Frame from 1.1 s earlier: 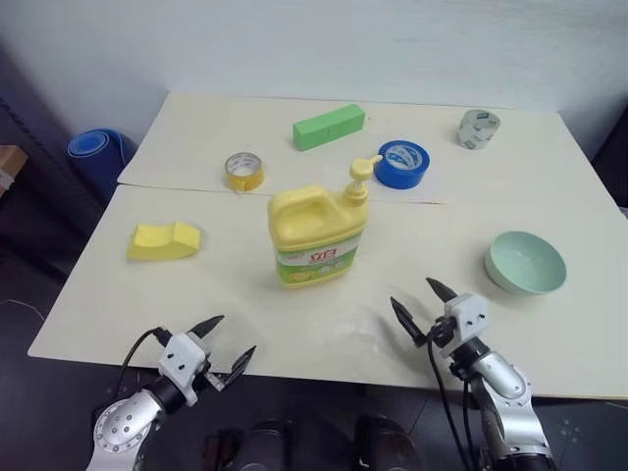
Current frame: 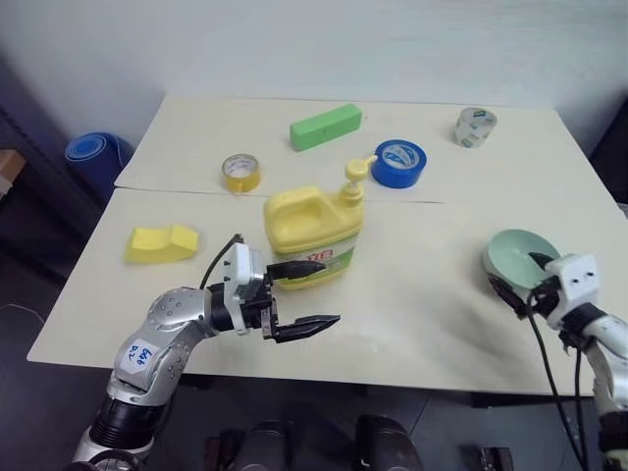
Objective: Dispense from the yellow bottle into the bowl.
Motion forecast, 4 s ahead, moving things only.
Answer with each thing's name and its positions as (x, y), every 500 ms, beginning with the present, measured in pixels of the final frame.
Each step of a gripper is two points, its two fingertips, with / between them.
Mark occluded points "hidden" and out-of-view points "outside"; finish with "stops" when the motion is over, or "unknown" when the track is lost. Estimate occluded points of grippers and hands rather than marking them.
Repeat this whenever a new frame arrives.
light green bowl: (522, 261) (494, 236) (456, 204) (421, 179) (403, 161) (393, 155) (386, 156) (391, 159) (424, 169)
left gripper: (326, 266)/(341, 317) (328, 220)/(340, 255) (336, 166)/(342, 182) (362, 127)/(364, 131) (384, 134)/(386, 138) (386, 146)/(388, 150) (384, 153)/(386, 157) (383, 155)/(385, 159) (378, 140)/(380, 144)
right gripper: (488, 276)/(529, 252) (455, 253)/(484, 237) (425, 230)/(443, 218) (396, 212)/(407, 201) (379, 195)/(390, 182) (370, 191)/(381, 178) (363, 192)/(374, 179) (369, 194)/(380, 181) (399, 201)/(412, 188)

